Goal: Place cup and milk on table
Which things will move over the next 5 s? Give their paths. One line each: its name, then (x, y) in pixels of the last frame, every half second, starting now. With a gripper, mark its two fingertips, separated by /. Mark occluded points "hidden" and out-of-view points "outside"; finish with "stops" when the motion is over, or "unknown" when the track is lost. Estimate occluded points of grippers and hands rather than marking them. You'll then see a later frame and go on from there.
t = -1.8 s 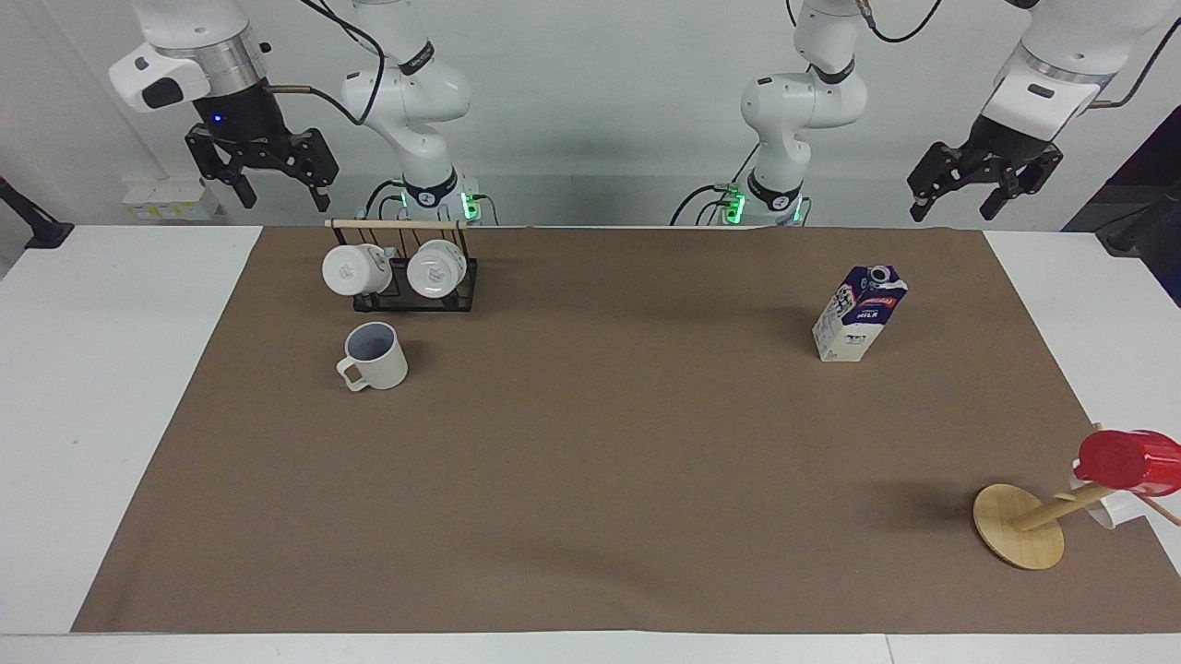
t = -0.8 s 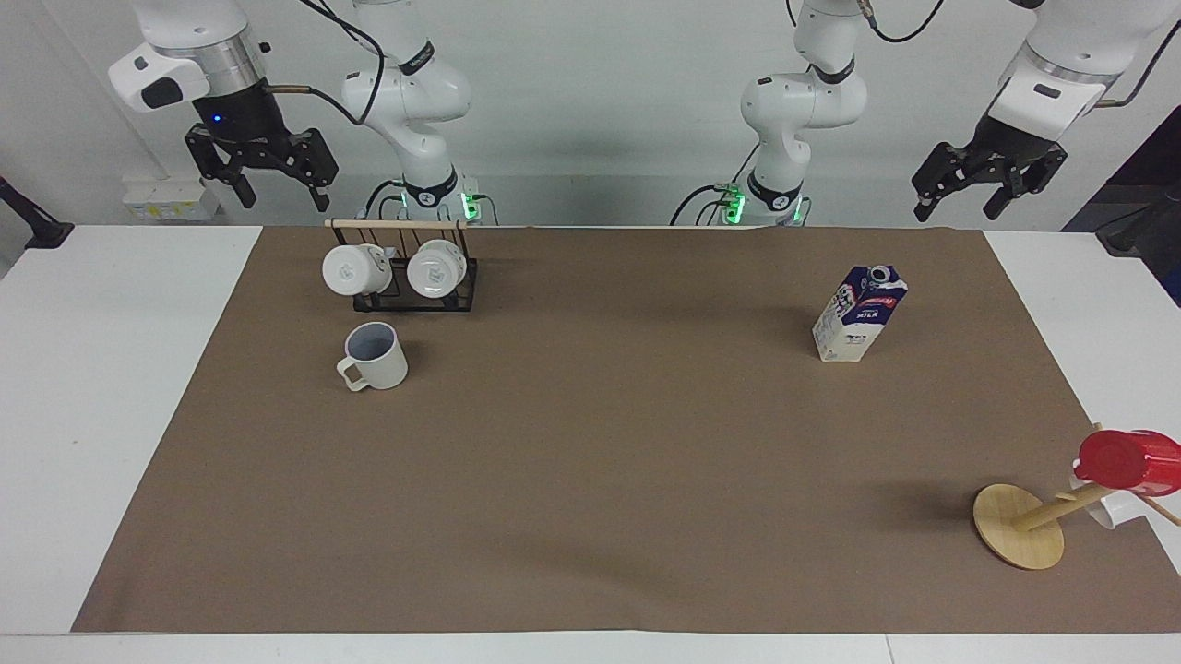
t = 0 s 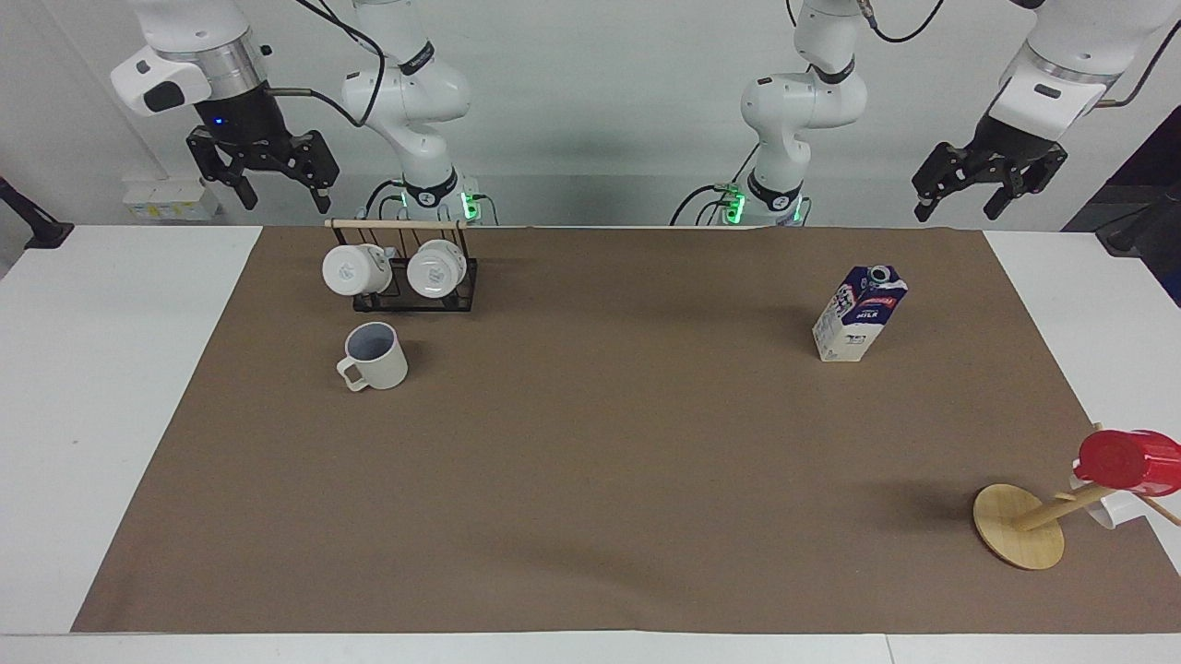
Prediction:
white mug with blue interior: (375, 356) (375, 356) (375, 356) (375, 356) (375, 356) (375, 356) (375, 356) (375, 359) (384, 350) (428, 336) (485, 325)
robot's left gripper: (927, 215)/(991, 212) (927, 215)/(991, 212) (927, 215)/(991, 212) (927, 213)/(991, 210) (939, 213)/(1002, 208) (942, 213)/(1004, 208) (911, 211)/(970, 207) (892, 231)/(948, 227) (875, 255)/(929, 251) (871, 273)/(923, 269) (866, 283)/(919, 281)
robot's right gripper: (253, 204)/(321, 208) (270, 232)/(337, 235) (305, 275)/(367, 277) (347, 315)/(404, 315) (366, 340)/(419, 339) (371, 355)/(421, 356) (386, 360)/(411, 360) (398, 361)/(400, 361) (404, 351)/(406, 351) (467, 324)/(469, 324) (511, 319)/(514, 319)

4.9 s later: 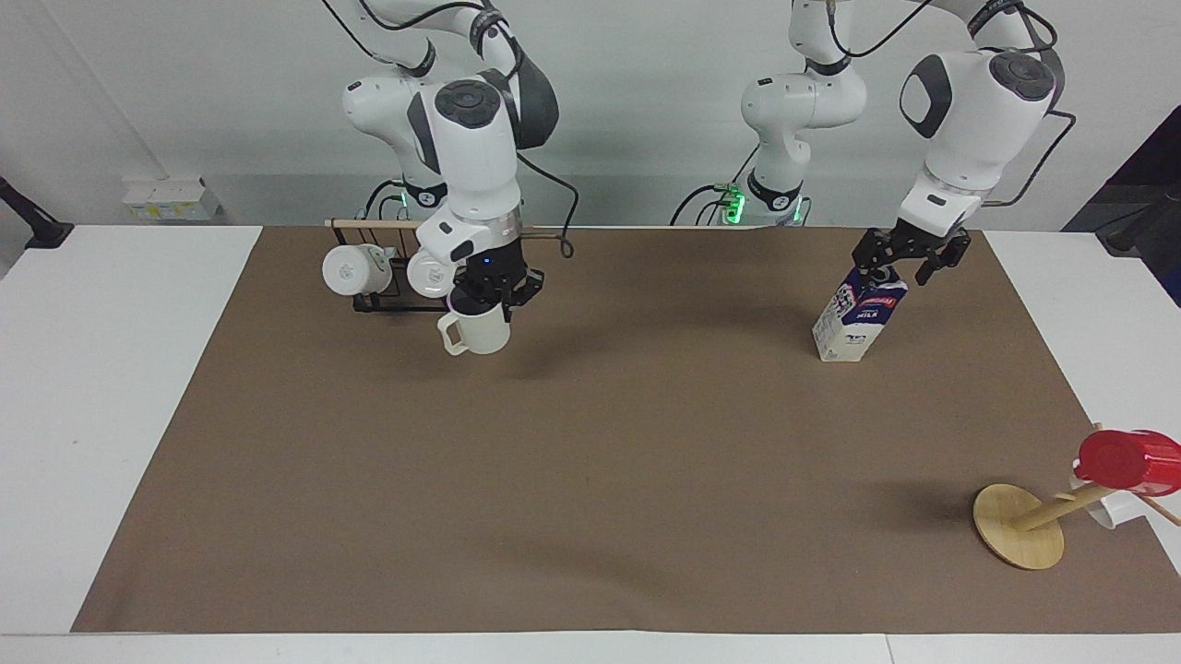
white mug with blue interior: (476, 323) (544, 338) (593, 350) stops
blue and white milk carton: (858, 314) (858, 314) (858, 314) (858, 314) (858, 314) (860, 314) (834, 317) (744, 325) (703, 336) (679, 341) (679, 348)
robot's left gripper: (867, 282)/(920, 281) (861, 281)/(916, 283) (858, 279)/(913, 282) (850, 275)/(904, 277) (846, 288)/(895, 290) (862, 292)/(886, 293) (830, 295)/(852, 294) (738, 299)/(761, 299) (684, 311)/(706, 310) (670, 324)/(693, 322) (671, 330)/(692, 329)
robot's right gripper: (501, 320)/(504, 320) (582, 335)/(584, 336) (618, 351)/(620, 351) (610, 357)/(613, 357) (604, 357)/(616, 358) (585, 350)/(636, 353) (542, 317)/(598, 320) (477, 290)/(536, 293) (364, 273)/(426, 276) (296, 253)/(359, 256) (271, 210)/(338, 213)

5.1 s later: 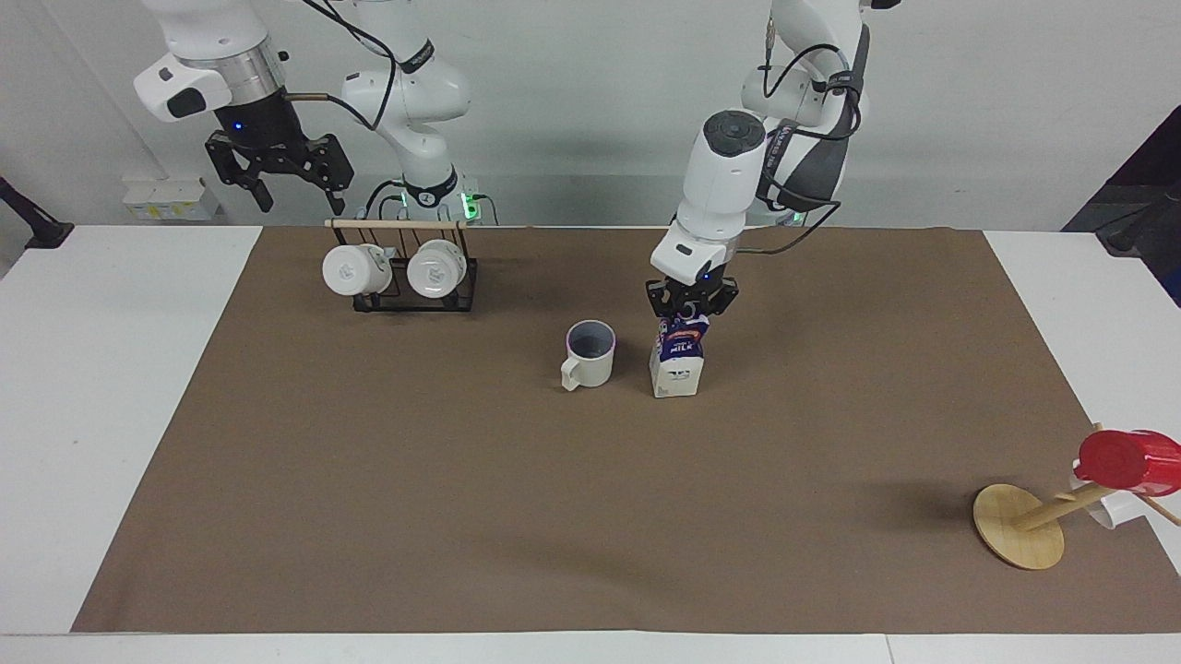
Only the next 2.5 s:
robot's left gripper: (671, 330)/(692, 329) (661, 322)/(711, 320) (705, 258)/(763, 252) (828, 211)/(889, 208) (870, 201)/(931, 197) (867, 199)/(929, 196)

